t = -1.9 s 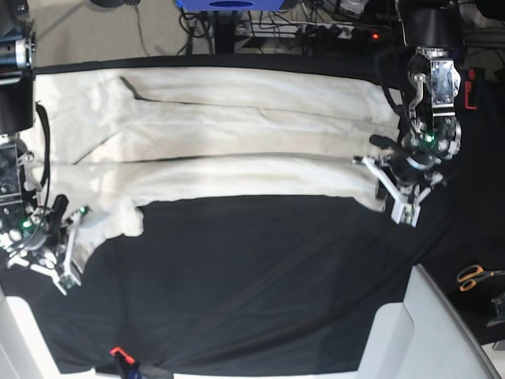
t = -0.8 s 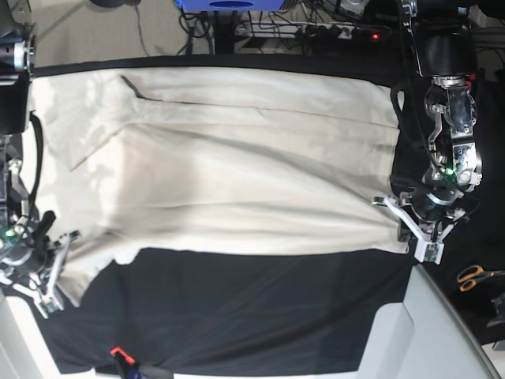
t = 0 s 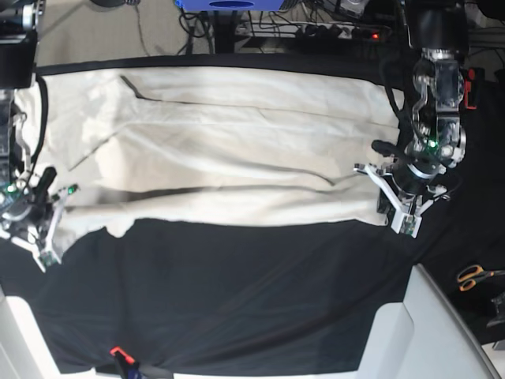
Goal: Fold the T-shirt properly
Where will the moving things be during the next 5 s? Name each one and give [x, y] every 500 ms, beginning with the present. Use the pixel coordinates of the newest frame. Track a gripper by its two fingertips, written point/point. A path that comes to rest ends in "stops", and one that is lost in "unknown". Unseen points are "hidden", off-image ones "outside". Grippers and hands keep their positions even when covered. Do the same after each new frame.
white T-shirt: [207, 150] [205, 139] [203, 134] [202, 131] [203, 130] [203, 128] [203, 127] [202, 126] stops
robot's left gripper: [382, 212]/[381, 212] [387, 188]/[386, 187] [388, 181]/[387, 180] [392, 162]/[390, 162] [392, 162]/[391, 162] [392, 162]/[390, 161] [391, 154]/[390, 154] [391, 155]/[390, 154] [391, 155]/[389, 154] [390, 150]/[389, 150] [395, 140]/[394, 140]
robot's right gripper: [53, 233]/[53, 233] [50, 198]/[49, 198] [45, 178]/[44, 178] [56, 160]/[56, 160] [42, 153]/[42, 153] [59, 134]/[58, 134] [59, 124]/[59, 125] [52, 113]/[51, 113] [61, 113]/[61, 113] [67, 108]/[64, 109] [64, 101]/[48, 103]

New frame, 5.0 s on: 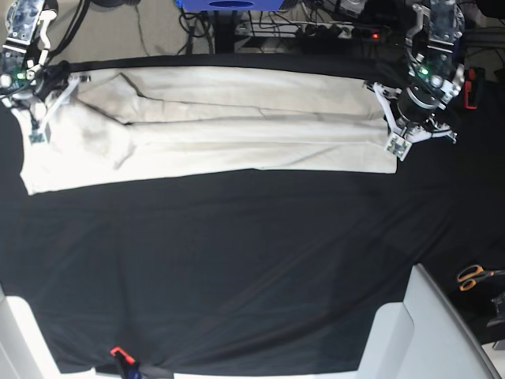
white T-shirt: [202, 123] [202, 123] [202, 123] [202, 123] [202, 123] [202, 123] [202, 123] [202, 123] [203, 126] [179, 127] [164, 127]
robot's left gripper: [395, 138]/[394, 138] [408, 168]/[387, 158] [446, 133]/[430, 132] [434, 127]/[420, 129] [433, 135]/[419, 137] [423, 123]/[396, 133] [401, 139]/[375, 147] [386, 134]/[376, 137] [393, 152]/[390, 152] [311, 147]/[307, 146] [233, 137]/[229, 135]

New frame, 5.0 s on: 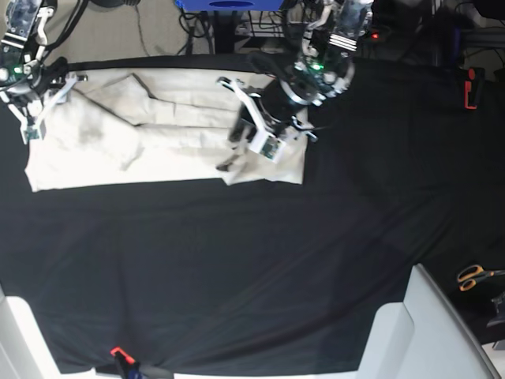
robot's left gripper: [236, 140]/[233, 138] [210, 140]/[206, 138] [194, 136]/[191, 134] [193, 152]/[174, 139] [143, 138]/[127, 121] [174, 153]/[174, 153] [166, 151]/[166, 151] [326, 147]/[326, 147] [405, 106]/[405, 106] [403, 105]/[403, 105] [402, 103]/[401, 103]
robot's right gripper: [60, 104]/[44, 105] [61, 105]/[44, 106] [61, 105]/[44, 106] [61, 105]/[44, 106] [60, 105]/[44, 106] [60, 105]/[43, 106] [60, 106]/[44, 106] [30, 168]/[14, 166] [11, 141]/outside [49, 143]/[33, 126] [66, 131]/[56, 121]

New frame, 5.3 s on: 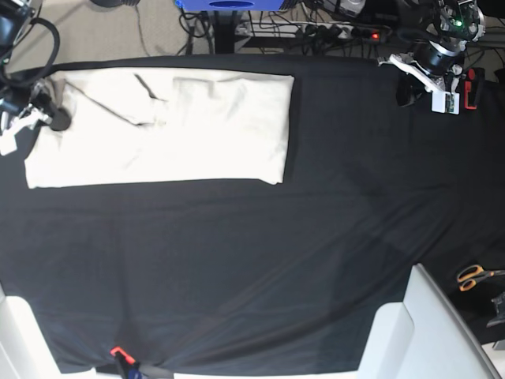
white T-shirt: [159, 126] [161, 127] [164, 128] [187, 129] [193, 129] [196, 129] [197, 128] stops
robot's right gripper: [65, 128]/[63, 126] [45, 135]/[42, 135] [112, 144]/[108, 146] [176, 139]/[173, 141] [194, 138]/[190, 140] [211, 142]/[208, 144] [224, 139]/[220, 141] [264, 131]/[246, 141] [190, 145]/[189, 146] [174, 132]/[173, 132] [220, 145]/[220, 145]

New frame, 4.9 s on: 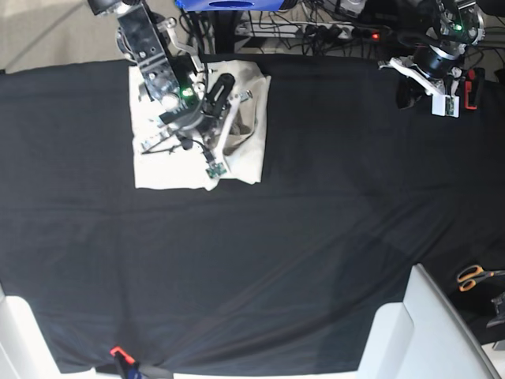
white T-shirt: [198, 126] [201, 125] [201, 125] [201, 125] [201, 125] [201, 125] [202, 124] [226, 121] [238, 135] [240, 148] [231, 153]
robot's left gripper: [402, 106]/[402, 106] [402, 107]/[402, 107] [402, 109]/[401, 109] [381, 116]/[380, 116] [339, 133]/[311, 126] [283, 134]/[257, 127] [245, 136]/[235, 133] [260, 139]/[256, 136] [271, 168]/[270, 161] [240, 194]/[242, 188] [220, 202]/[223, 196]
robot's right gripper: [212, 141]/[212, 142] [247, 148]/[247, 148] [244, 102]/[243, 103] [252, 89]/[252, 89] [167, 140]/[166, 141] [151, 140]/[150, 140] [143, 143]/[143, 143] [93, 153]/[92, 153] [99, 152]/[98, 153] stops

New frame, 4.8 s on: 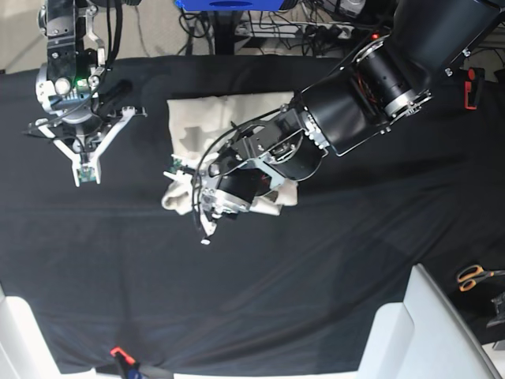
robot's left gripper: [221, 198]/[224, 191] [219, 198]/[222, 192] [212, 197]/[214, 191] [221, 200]/[224, 192] [211, 254]/[225, 216] [235, 238]/[235, 237] [266, 141]/[266, 140] [255, 133]/[254, 132] [259, 129]/[258, 129] [259, 127]/[259, 126] [271, 110]/[271, 110]
robot's right gripper: [97, 148]/[97, 148] [97, 149]/[97, 149] [99, 144]/[98, 144] [100, 143]/[99, 144] [101, 143]/[100, 143] [136, 131]/[136, 131] [209, 110]/[209, 110] [214, 129]/[214, 129] [191, 111]/[190, 112] [189, 152]/[188, 152] [183, 127]/[182, 127]

